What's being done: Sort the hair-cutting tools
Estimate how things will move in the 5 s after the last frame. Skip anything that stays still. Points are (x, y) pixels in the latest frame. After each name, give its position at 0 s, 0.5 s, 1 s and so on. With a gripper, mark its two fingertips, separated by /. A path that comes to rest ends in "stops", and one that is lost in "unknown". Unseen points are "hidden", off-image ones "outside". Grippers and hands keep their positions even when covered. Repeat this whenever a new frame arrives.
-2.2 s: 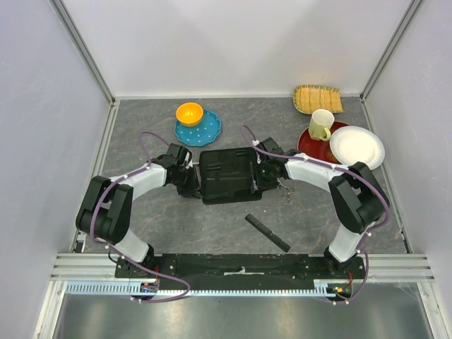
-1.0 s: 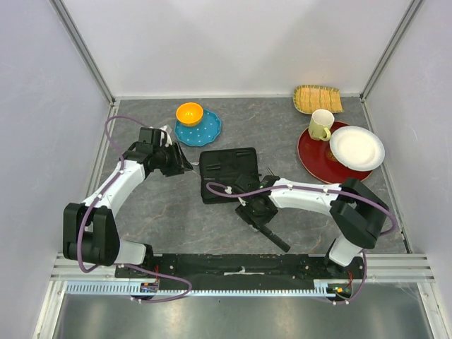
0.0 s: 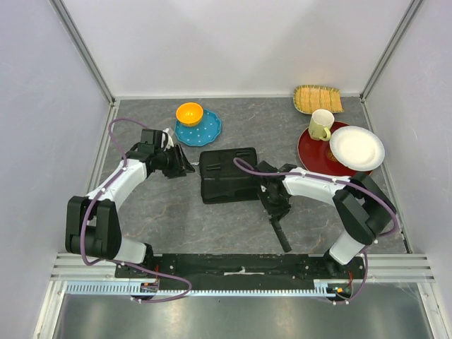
robot's right gripper: (272, 221)/(277, 219) (274, 219)/(284, 217) (275, 220)/(284, 218) (277, 219)/(282, 219) (276, 216)/(281, 215) (273, 218)/(287, 216) (273, 220)/(283, 219) (274, 220)/(280, 219) (275, 220)/(280, 219) (275, 219)/(286, 218) (274, 224)/(286, 222)

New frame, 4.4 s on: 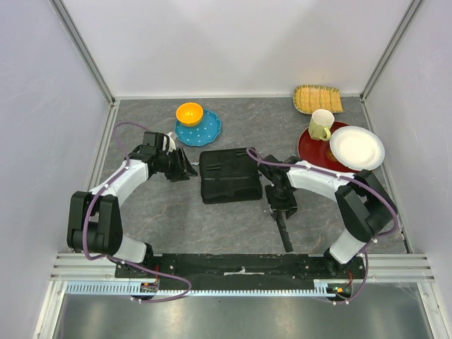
robot's right gripper: (275, 219)/(286, 218) (274, 223)/(286, 221) (279, 229)/(285, 228) (279, 228)/(285, 228) (276, 219)/(281, 219) (276, 223)/(288, 222) (280, 224)/(286, 223) (280, 224)/(285, 223) (274, 217)/(283, 216) (277, 221)/(286, 220) (278, 221)/(284, 220)

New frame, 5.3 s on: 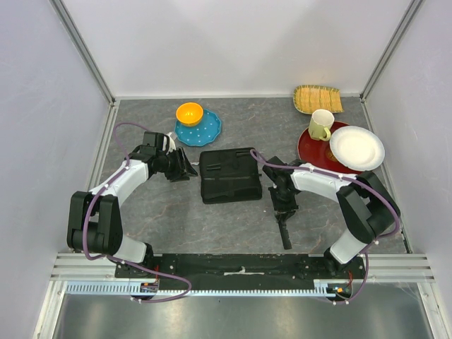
black comb: (282, 224) (282, 224) (281, 226) (274, 234) (274, 234) (274, 234) (264, 219) (254, 203) (243, 187) (229, 178) (219, 150)
robot's left gripper: (190, 177)/(197, 174) (190, 177)/(197, 174) (190, 177)/(197, 174) (191, 178)/(198, 174) (192, 178)/(199, 175) (193, 179)/(200, 176) (193, 179)/(200, 175) (194, 178)/(201, 174) (206, 164)/(213, 161) (215, 157)/(221, 157) (219, 150)/(219, 150)
robot's right gripper: (278, 221)/(282, 220) (275, 216)/(286, 215) (279, 222)/(285, 221) (269, 232)/(273, 232) (265, 231)/(279, 231) (270, 245)/(283, 244) (274, 248)/(280, 247) (265, 227)/(271, 227) (244, 197)/(249, 195) (228, 189)/(233, 186) (222, 187)/(236, 179)

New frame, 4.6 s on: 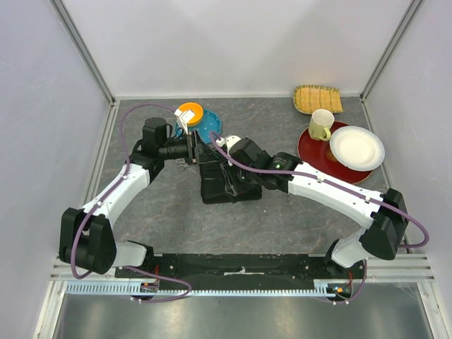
black comb: (228, 177) (215, 140) (203, 92) (194, 55) (192, 55) (192, 59) (200, 78) (241, 146) (245, 170) (244, 184) (239, 186)
robot's left gripper: (218, 158)/(221, 158) (216, 136)/(216, 136) (184, 65)/(184, 65) (175, 39)/(175, 39) (175, 41)/(175, 41) (174, 45)/(174, 45) (173, 73)/(176, 57) (184, 156)/(191, 148) (196, 181)/(204, 174) (198, 190)/(206, 182) (200, 191)/(209, 183)
robot's right gripper: (228, 189)/(232, 186) (219, 182)/(240, 172) (233, 102)/(252, 105) (217, 61)/(222, 64) (209, 67)/(210, 68) (209, 67)/(210, 67) (212, 81)/(212, 81) (253, 142)/(253, 142) (267, 175)/(267, 175) (266, 182)/(266, 182) (263, 183)/(263, 183)

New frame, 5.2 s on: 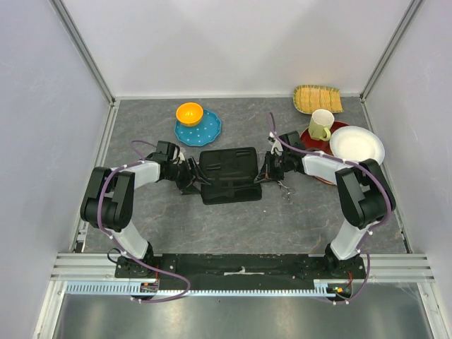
black comb: (235, 185) (225, 184) stops
silver scissors: (281, 184) (281, 184) (281, 184) (281, 184) (281, 184) (281, 184) (281, 184) (274, 176) (266, 167) (252, 162) (237, 157)
robot's left gripper: (200, 191)/(210, 183) (201, 191)/(211, 182) (201, 191)/(211, 183) (201, 191)/(209, 184) (198, 189)/(206, 183) (191, 171)/(201, 164) (190, 171)/(200, 165) (192, 172)/(203, 165) (206, 163)/(214, 158) (219, 156)/(227, 152) (227, 158)/(227, 158)
robot's right gripper: (256, 182)/(256, 182) (244, 183)/(244, 183) (239, 184)/(239, 184) (232, 183)/(241, 184) (251, 180)/(266, 182) (269, 175)/(284, 172) (275, 186)/(283, 183) (278, 185)/(278, 185) (268, 168)/(268, 168) (235, 174)/(235, 174) (229, 174)/(229, 174)

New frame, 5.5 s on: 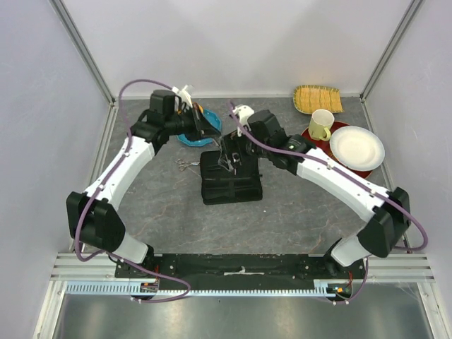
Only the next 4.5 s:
silver scissors: (223, 153) (220, 122) (217, 106) (222, 106) (246, 144) (255, 159) (257, 162) (257, 162) (254, 163) (245, 168)
robot's left gripper: (219, 133)/(219, 133) (203, 100)/(203, 100) (199, 90)/(199, 90) (199, 101)/(201, 86) (198, 145)/(205, 134) (206, 160)/(214, 151) (208, 160)/(216, 153) stops
robot's right gripper: (221, 161)/(239, 151) (227, 118)/(241, 121) (224, 104)/(227, 105) (226, 105)/(226, 105) (255, 145)/(255, 145) (267, 156)/(267, 156) (264, 161)/(264, 161) (263, 161)/(263, 161) (259, 162)/(259, 162) (250, 166)/(251, 167)

